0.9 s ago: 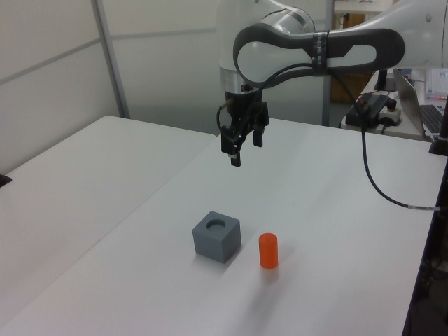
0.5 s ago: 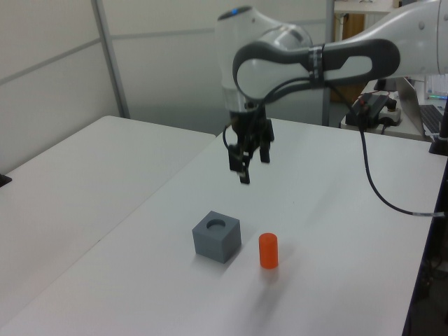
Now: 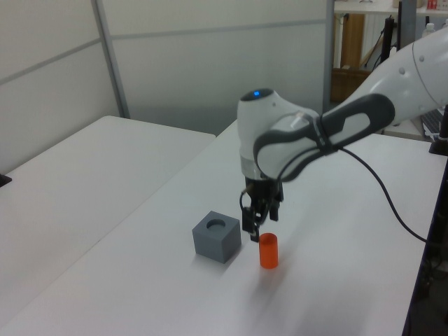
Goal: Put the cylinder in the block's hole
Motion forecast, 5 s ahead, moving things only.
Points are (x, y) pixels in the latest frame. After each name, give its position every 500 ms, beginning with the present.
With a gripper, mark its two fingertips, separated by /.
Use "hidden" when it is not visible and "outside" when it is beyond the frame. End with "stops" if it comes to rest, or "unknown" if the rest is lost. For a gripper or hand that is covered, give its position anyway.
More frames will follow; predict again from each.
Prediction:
orange cylinder: (268, 251) (268, 251) (267, 246) (252, 208) (226, 197) (217, 209) (212, 214) (213, 214) (215, 214) (218, 217) (221, 219)
gripper: (273, 220)/(255, 239) (281, 236)/(265, 256) (278, 244)/(269, 255) (262, 203)/(253, 213) (233, 194)/(223, 204) (226, 205)/(216, 215) (221, 211)/(211, 221) (221, 211)/(212, 221) (223, 209)/(213, 219) (229, 213)/(219, 224) (231, 207)/(215, 225)

